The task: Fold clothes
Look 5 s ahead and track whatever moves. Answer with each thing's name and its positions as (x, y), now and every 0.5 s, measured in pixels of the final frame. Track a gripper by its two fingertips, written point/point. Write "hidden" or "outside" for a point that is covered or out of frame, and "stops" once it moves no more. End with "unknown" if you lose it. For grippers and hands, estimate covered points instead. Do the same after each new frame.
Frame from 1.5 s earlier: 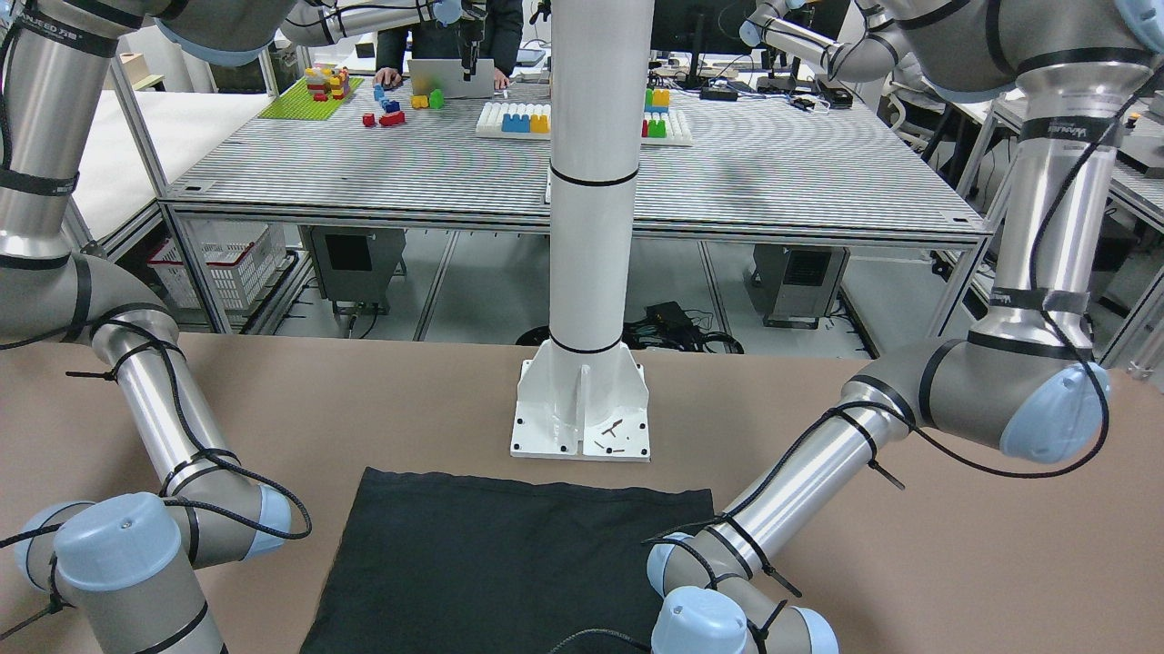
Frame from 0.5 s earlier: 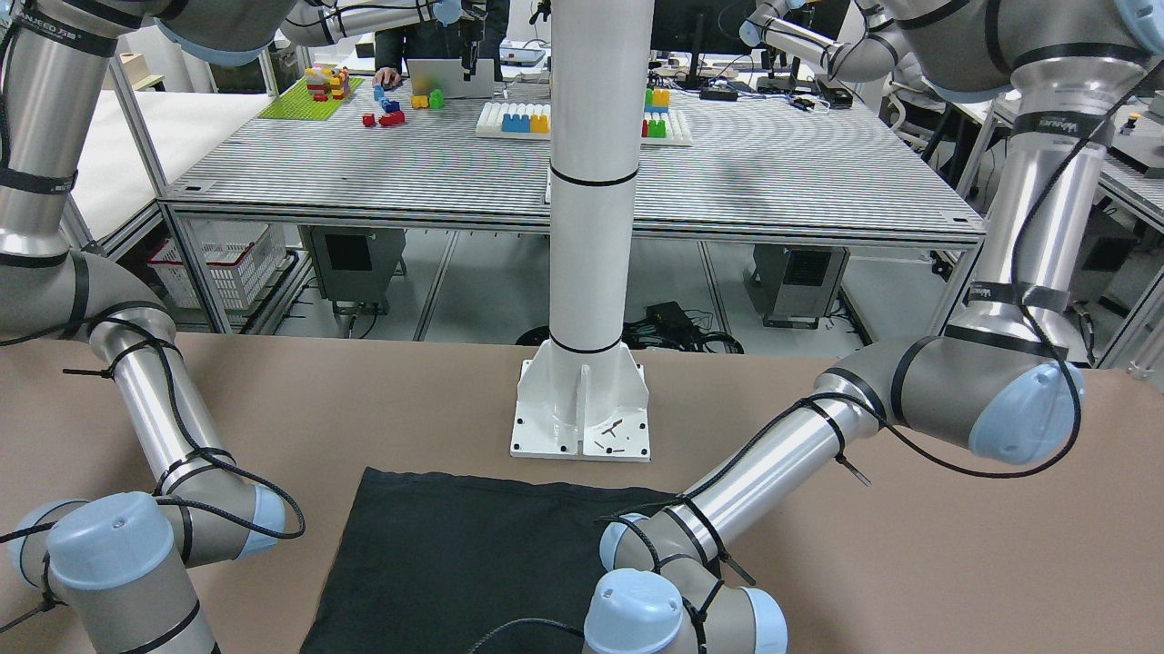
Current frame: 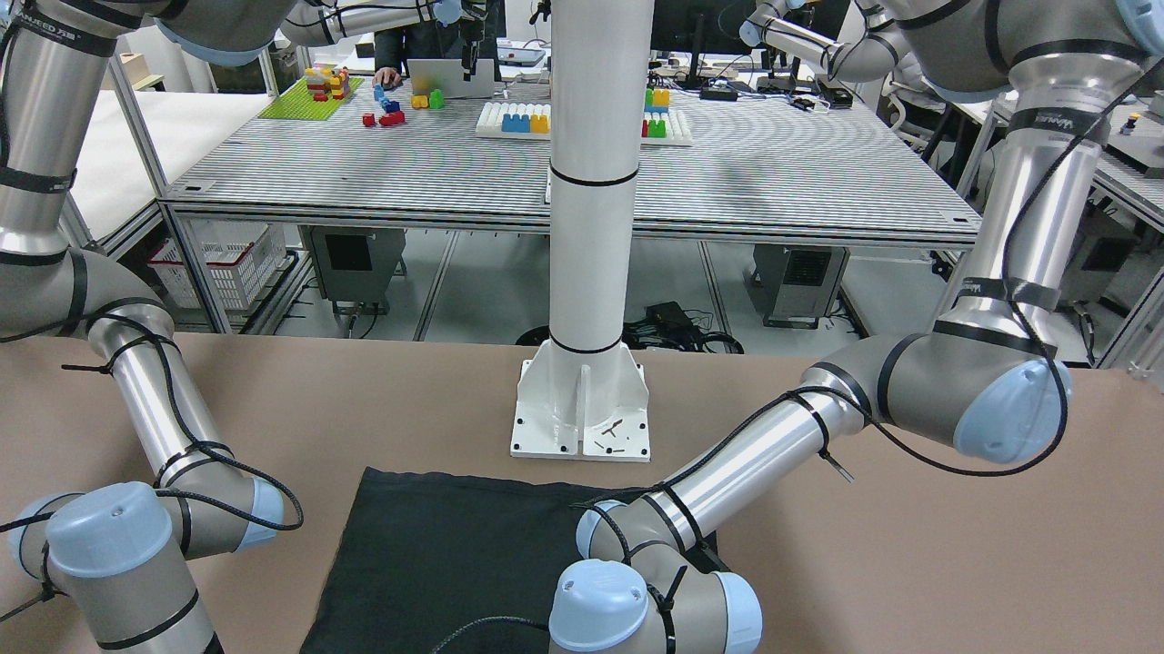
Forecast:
left gripper: outside outside outside outside outside (240, 514)/(186, 527) (313, 501)/(263, 511) (366, 490)/(319, 499) (382, 483)/(335, 492) (398, 476)/(352, 485) (391, 479)/(360, 486)

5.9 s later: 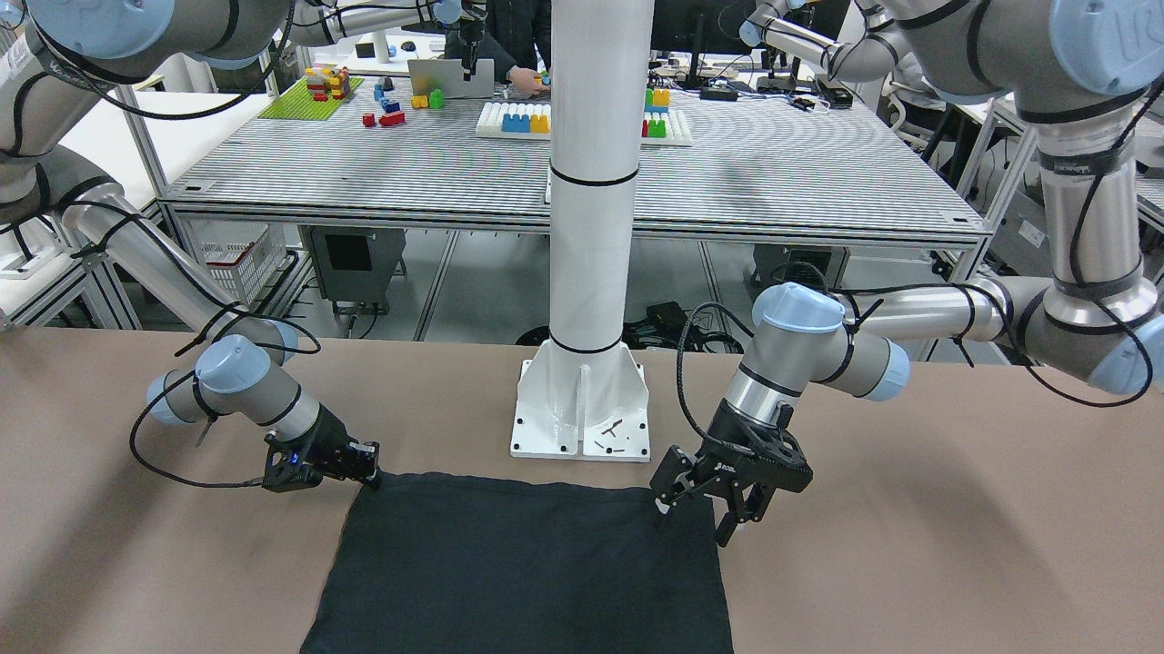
black T-shirt: (527, 569) (527, 569) (526, 569) (526, 569) (526, 569) (525, 569) (524, 569) (524, 569) (516, 552) stops
left gripper: (378, 485)/(373, 487) (377, 485)/(371, 487) (375, 485)/(369, 487) (376, 485)/(371, 487) (378, 485)/(373, 487) (379, 483)/(374, 485) (381, 482)/(375, 483) (382, 480)/(376, 482) (369, 437)/(363, 440) (354, 402)/(349, 408) (343, 423)/(336, 430)
right gripper: (660, 514)/(722, 543) (677, 504)/(732, 534) (694, 494)/(743, 524) (688, 491)/(736, 514) (677, 489)/(728, 504) (681, 488)/(717, 499) (685, 488)/(707, 494) (689, 487)/(696, 489) (681, 447)/(685, 451) (674, 414)/(678, 420) (679, 432)/(684, 438)

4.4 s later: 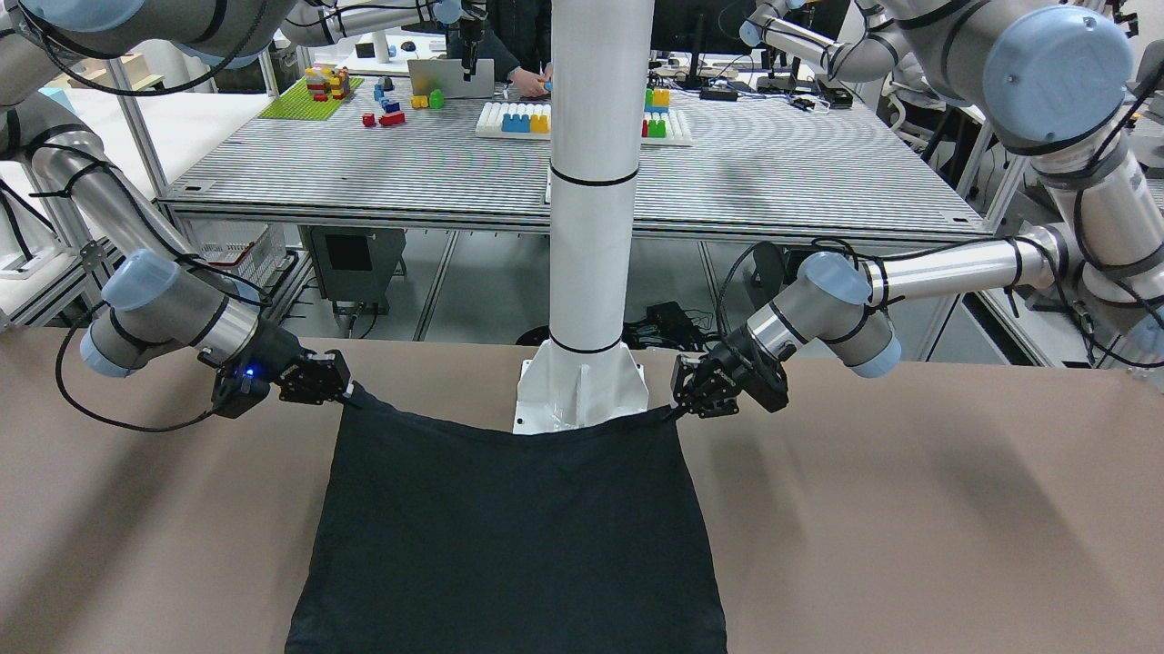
black T-shirt: (509, 538) (513, 545) (517, 553) (520, 564) (520, 596) (525, 604) (529, 612) (534, 619) stops
left gripper: (357, 398)/(351, 403) (345, 419)/(339, 425) (334, 440)/(327, 447) (321, 469)/(313, 476) (301, 544)/(292, 551) outside outside outside outside outside outside
right gripper: (673, 411)/(677, 416) (678, 428)/(682, 434) (683, 446)/(688, 453) (691, 473)/(697, 480) (717, 547)/(725, 555) outside outside outside outside outside outside

